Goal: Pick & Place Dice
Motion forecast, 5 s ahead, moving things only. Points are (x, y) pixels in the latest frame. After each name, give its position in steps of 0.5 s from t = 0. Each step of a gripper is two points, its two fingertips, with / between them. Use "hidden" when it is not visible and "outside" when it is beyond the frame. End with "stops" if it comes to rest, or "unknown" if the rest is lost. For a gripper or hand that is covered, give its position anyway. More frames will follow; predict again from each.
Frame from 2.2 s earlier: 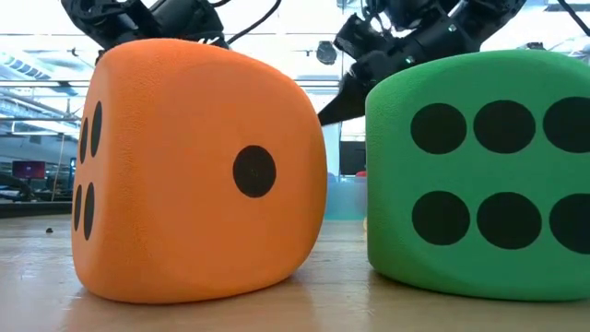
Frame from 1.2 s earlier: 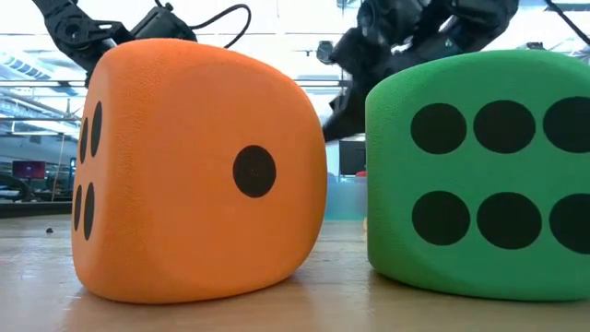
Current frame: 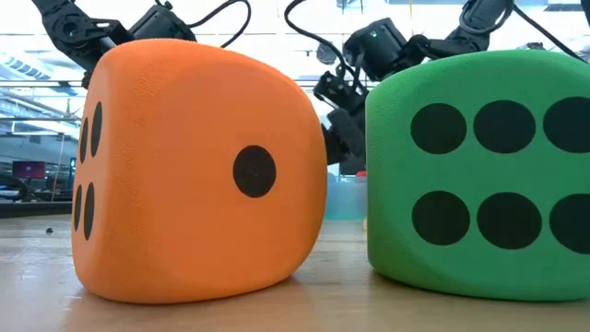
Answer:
purple foam die: hidden hidden hidden hidden hidden hidden hidden (308, 131) (313, 139) (335, 159) (335, 177)
robot's left gripper: (231, 159)/(231, 159) (223, 174)/(223, 174) (229, 174)/(228, 174) (237, 187)/(237, 187) (246, 176)/(246, 176) (247, 177)/(247, 177) (271, 145)/(271, 145) (277, 135)/(277, 135) (288, 135)/(288, 135) (295, 156)/(295, 156) (292, 158)/(292, 158)
robot's right gripper: (295, 172)/(295, 172) (304, 186)/(304, 186) (294, 173)/(294, 173) (298, 179)/(298, 179) (286, 170)/(286, 170) (281, 159)/(281, 159) (280, 127)/(280, 127) (283, 126)/(283, 126) (293, 134)/(293, 134) (309, 146)/(309, 146) (306, 144)/(306, 144)

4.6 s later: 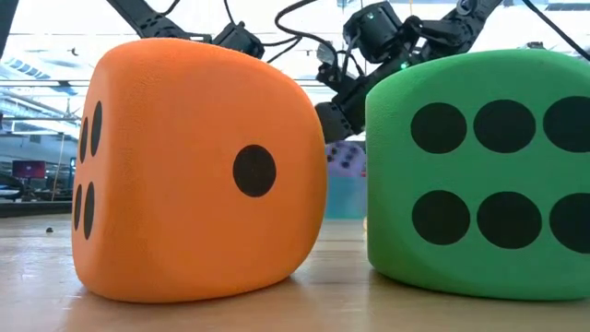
green foam die: (498, 175) (498, 175) (498, 175) (498, 175) (498, 175) (498, 175) (498, 175) (498, 175) (498, 175) (498, 175) (416, 181)
purple foam die: (341, 163) (333, 180) (327, 194) (327, 194) (327, 194) (327, 194) (327, 194) (327, 194) (327, 194) (327, 194) hidden
robot's left gripper: (295, 156)/(295, 156) (288, 153)/(288, 153) (233, 86)/(233, 86) (199, 85)/(199, 85) (187, 88)/(187, 88) (187, 92)/(187, 92) (185, 97)/(185, 97) (186, 98)/(185, 97) (186, 98)/(185, 98) (185, 103)/(185, 102) (185, 104)/(185, 103)
robot's right gripper: (311, 149)/(311, 149) (305, 136)/(305, 136) (353, 73)/(353, 73) (380, 70)/(380, 70) (392, 66)/(392, 66) (393, 70)/(393, 70) (393, 70)/(393, 70) (386, 34)/(386, 34) outside outside (467, 225)/(467, 225)

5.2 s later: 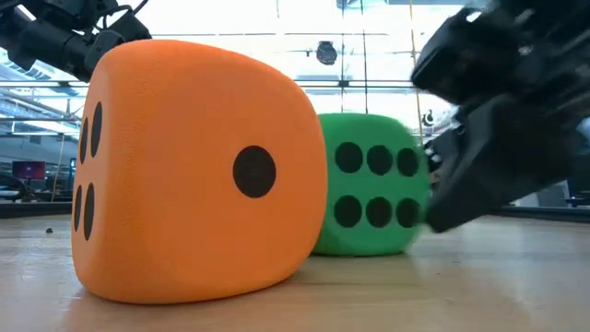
green foam die: (361, 184) (291, 187) hidden hidden hidden hidden hidden hidden hidden hidden hidden
robot's left gripper: (185, 104)/(185, 103) (185, 104)/(185, 103) (185, 103)/(185, 103) (185, 104)/(185, 103) (185, 104)/(185, 103) (185, 103)/(185, 103) (185, 103)/(185, 102) (185, 104)/(185, 103) (185, 104)/(185, 103) (192, 86)/(192, 86) (197, 79)/(197, 78)
robot's right gripper: (416, 233)/(416, 233) (344, 196)/(344, 196) (306, 105)/(306, 105) (323, 68)/(323, 68) (328, 76)/(328, 76) (339, 71)/(339, 71) (306, 78)/(306, 78) (268, 139)/(268, 139) (254, 170)/(254, 170) (254, 108)/(254, 108) (281, 42)/(281, 42)

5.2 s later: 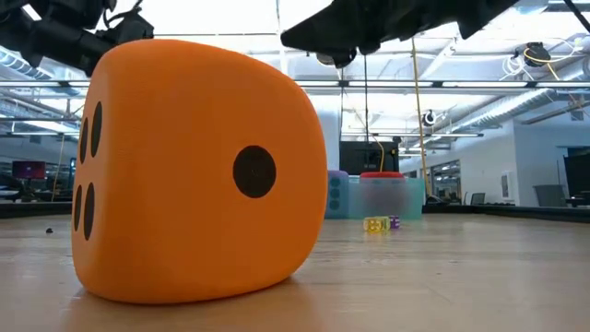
robot's left gripper: (192, 94)/(193, 93) (180, 110)/(180, 109) (174, 106)/(172, 105) (173, 105)/(172, 105) (169, 110)/(169, 110) (166, 117)/(165, 116) (164, 119)/(163, 118) (164, 118)/(164, 118) (165, 119)/(165, 119) (181, 102)/(180, 102) (183, 77)/(183, 77)
robot's right gripper: (283, 47)/(283, 47) (296, 98)/(297, 99) (297, 101)/(301, 104) (269, 61)/(278, 71) (218, 56)/(238, 77) (204, 115)/(227, 130) (213, 139)/(232, 152) (213, 179)/(234, 183) (203, 185)/(220, 185) (190, 129)/(208, 143) (219, 33)/(233, 59)

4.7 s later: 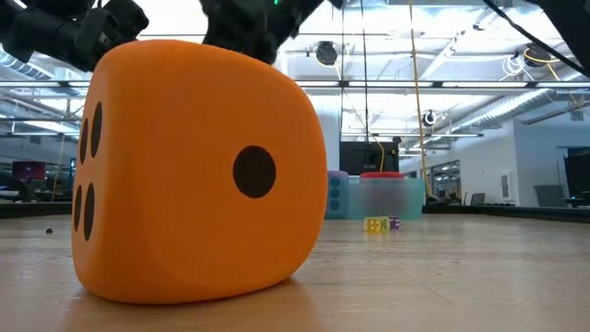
green foam die: hidden (265, 39) (304, 77) (342, 116) (380, 154) (379, 155) (373, 146) (365, 134) (369, 133) (374, 135) (382, 148)
robot's right gripper: (192, 84)/(209, 106) (268, 35)/(280, 53) (363, 120)/(381, 122) (373, 156)/(395, 152) (372, 165)/(395, 155) (373, 173)/(393, 161) (374, 172)/(389, 157) (361, 152)/(378, 138) (349, 122)/(367, 121) (371, 140)/(390, 142) (385, 169)/(403, 170)

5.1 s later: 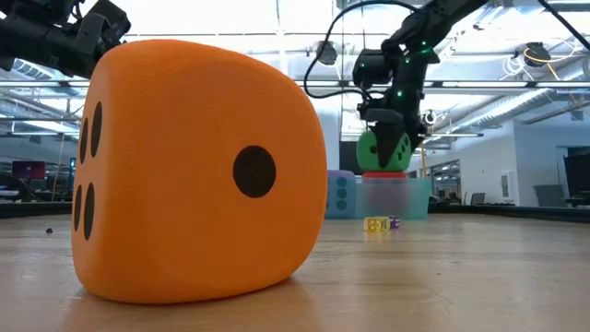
robot's left gripper: (176, 84)/(176, 82) (176, 84)/(176, 83) (176, 84)/(176, 83) (176, 84)/(176, 82) (176, 84)/(176, 82) (176, 84)/(176, 82) (176, 84)/(176, 82) (181, 55)/(181, 53) (180, 69)/(180, 68) (185, 93)/(185, 92) (199, 90)/(199, 89)
robot's right gripper: (384, 170)/(401, 171) (379, 154)/(396, 158) (374, 142)/(390, 143) (361, 119)/(378, 123) outside/(373, 21) (401, 22)/(400, 46) (409, 79)/(409, 94) (413, 79)/(410, 86) (418, 83)/(417, 84) stops

